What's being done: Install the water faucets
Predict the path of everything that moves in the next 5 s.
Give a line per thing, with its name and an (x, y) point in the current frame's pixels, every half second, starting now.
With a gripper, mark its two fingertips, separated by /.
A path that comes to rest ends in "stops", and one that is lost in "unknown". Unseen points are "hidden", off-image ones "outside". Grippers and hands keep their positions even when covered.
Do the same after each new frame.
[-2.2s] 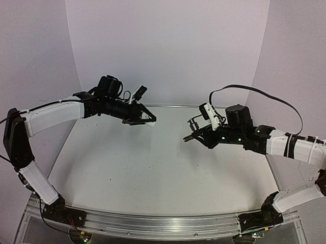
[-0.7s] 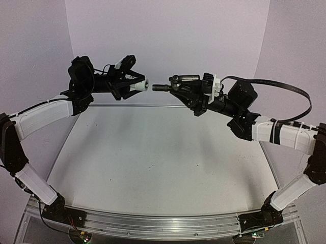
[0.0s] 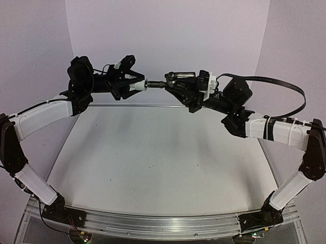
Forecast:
metal faucet: (172, 81) (170, 80) (168, 80) (166, 75) (164, 70) (161, 66) (159, 63) (155, 61) (150, 64) (145, 72) (141, 87)
white pipe elbow fitting: (138, 83) (137, 82) (135, 81) (134, 79) (132, 75) (129, 72) (126, 70) (123, 70) (120, 74) (118, 83) (122, 99)
left gripper: (145, 78)/(143, 89) (144, 77)/(142, 89) (142, 76)/(140, 88) (141, 73)/(139, 85) (139, 70)/(136, 82) (136, 69)/(134, 77) (134, 68)/(132, 73) (132, 70)/(130, 70) (130, 76)/(128, 70) (128, 87)/(125, 78) (130, 104)/(127, 94)
right gripper: (165, 83)/(165, 89) (162, 83)/(163, 88) (160, 82)/(161, 87) (159, 79)/(158, 83) (156, 75)/(156, 79) (154, 72)/(154, 75) (152, 68)/(152, 71) (149, 67)/(150, 69) (145, 69)/(147, 69) (141, 75)/(143, 77) (139, 89)/(141, 93)

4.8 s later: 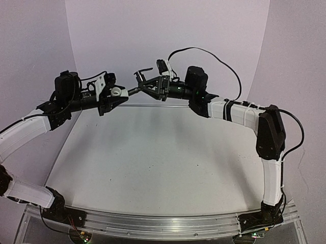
metal faucet: (142, 82) (142, 96) (152, 104) (172, 101) (180, 73) (182, 54) (170, 58) (169, 59) (168, 58) (164, 56) (161, 55)
white pipe elbow fitting: (119, 94) (128, 108) (131, 112) (131, 102) (138, 81) (141, 77) (143, 78) (141, 76) (139, 74) (135, 72) (132, 69)
left gripper: (128, 99)/(125, 88) (135, 114)/(132, 103) (140, 116)/(136, 108) (140, 101)/(138, 101) (144, 75)/(143, 86) (145, 69)/(149, 81) (147, 69)/(150, 82) (145, 67)/(149, 80) (143, 66)/(146, 78) (139, 66)/(141, 75) (136, 65)/(135, 72)
right gripper: (139, 85)/(140, 88) (140, 96)/(142, 101) (151, 105)/(152, 109) (168, 103)/(170, 104) (175, 77)/(176, 80) (176, 59)/(177, 62) (165, 64)/(167, 67) (164, 65)/(166, 68) (162, 64)/(164, 68) (158, 62)/(160, 65) (155, 59)/(157, 62)

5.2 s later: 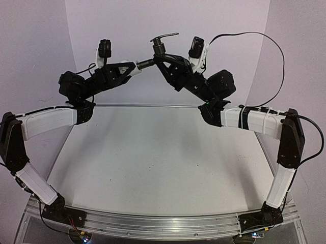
metal faucet: (160, 54) (155, 52) (150, 54) (155, 67) (171, 90) (178, 99) (177, 107) (173, 107) (162, 108) (158, 111) (149, 115)
white pipe elbow fitting: (130, 68) (126, 69) (127, 73) (129, 85) (130, 104) (125, 158) (124, 162) stops
left gripper: (135, 65)/(133, 71) (133, 67)/(131, 67) (135, 73)/(132, 68) (138, 86)/(136, 81) (139, 104)/(138, 101) (122, 159)/(129, 160) (121, 161)/(130, 162) (143, 126)/(141, 123) (157, 99)/(154, 96) (158, 97)/(156, 95) (151, 103)/(150, 101)
right gripper: (153, 58)/(155, 62) (150, 57)/(152, 60) (146, 58)/(148, 60) (152, 70)/(155, 72) (169, 92)/(171, 93) (175, 101)/(177, 102) (174, 109)/(177, 110) (171, 109)/(174, 110) (159, 111)/(162, 112) (155, 117)/(157, 116) (160, 121)/(160, 117)

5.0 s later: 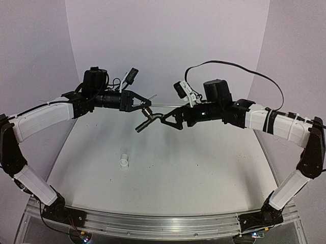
metal faucet: (149, 115) (148, 119) (148, 120) (149, 121) (148, 121) (150, 124) (158, 124) (181, 112) (196, 107) (200, 104) (200, 104)
left gripper: (151, 104)/(150, 102) (151, 108)/(150, 105) (152, 109)/(151, 106) (152, 109)/(151, 107) (151, 110)/(150, 108) (151, 108)/(149, 105) (145, 109)/(144, 106) (127, 129)/(129, 127) (119, 156)/(132, 154) (117, 162)/(130, 161) (121, 163)/(131, 162)
right gripper: (160, 121)/(160, 117) (155, 132)/(154, 129) (150, 131)/(150, 128) (146, 128)/(147, 125) (144, 129)/(146, 127) (146, 131)/(148, 129) (153, 130)/(155, 128) (176, 119)/(178, 117) (190, 114)/(193, 112) (194, 111)/(197, 108) (193, 111)/(197, 109)

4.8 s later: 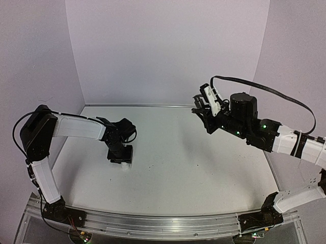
metal faucet: (200, 104) (199, 105) (188, 98) (177, 91) (166, 88) (161, 85) (158, 83) (158, 81) (155, 75) (152, 70) (148, 68)
white pipe elbow fitting: (125, 162) (127, 162) (126, 131) (126, 101) (126, 82) (124, 80) (124, 81) (122, 80) (119, 76) (115, 74) (111, 77)
left gripper: (119, 163)/(130, 162) (123, 163)/(131, 162) (125, 130)/(128, 134) (127, 98)/(125, 107) (128, 78)/(123, 90) (127, 76)/(122, 88) (127, 77)/(122, 89) (125, 75)/(120, 88) (122, 73)/(117, 83) (119, 72)/(115, 78) (117, 79)/(116, 74)
right gripper: (194, 111)/(197, 109) (193, 111)/(196, 109) (180, 103)/(181, 104) (167, 94)/(167, 98) (155, 91)/(155, 96) (150, 87)/(149, 93) (148, 86)/(147, 92) (147, 84)/(146, 90) (144, 80)/(144, 84) (141, 76)/(142, 79) (138, 75)/(139, 77)

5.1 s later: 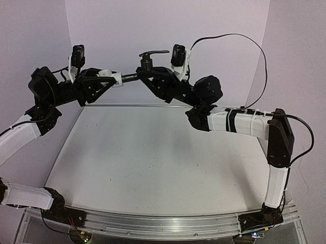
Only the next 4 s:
metal faucet: (147, 68) (143, 76) (139, 85) (139, 99) (139, 112) (137, 112) (135, 110) (134, 95) (142, 92)
white pipe elbow fitting: (110, 78) (112, 86) (114, 94) (117, 107) (119, 117) (119, 114) (118, 108) (113, 89) (117, 84)
left gripper: (116, 80)/(116, 73) (119, 90)/(117, 81) (121, 99)/(117, 89) (123, 112)/(120, 101) (125, 123)/(122, 112) (125, 119)/(121, 109) (125, 112)/(120, 105) (119, 87)/(115, 88) (123, 79)/(118, 86)
right gripper: (137, 74)/(138, 77) (135, 80)/(137, 85) (134, 87)/(136, 93) (134, 99)/(136, 107) (135, 112)/(137, 120) (146, 114)/(146, 129) (157, 114)/(154, 135) (167, 108)/(161, 120) (161, 94)/(158, 104)

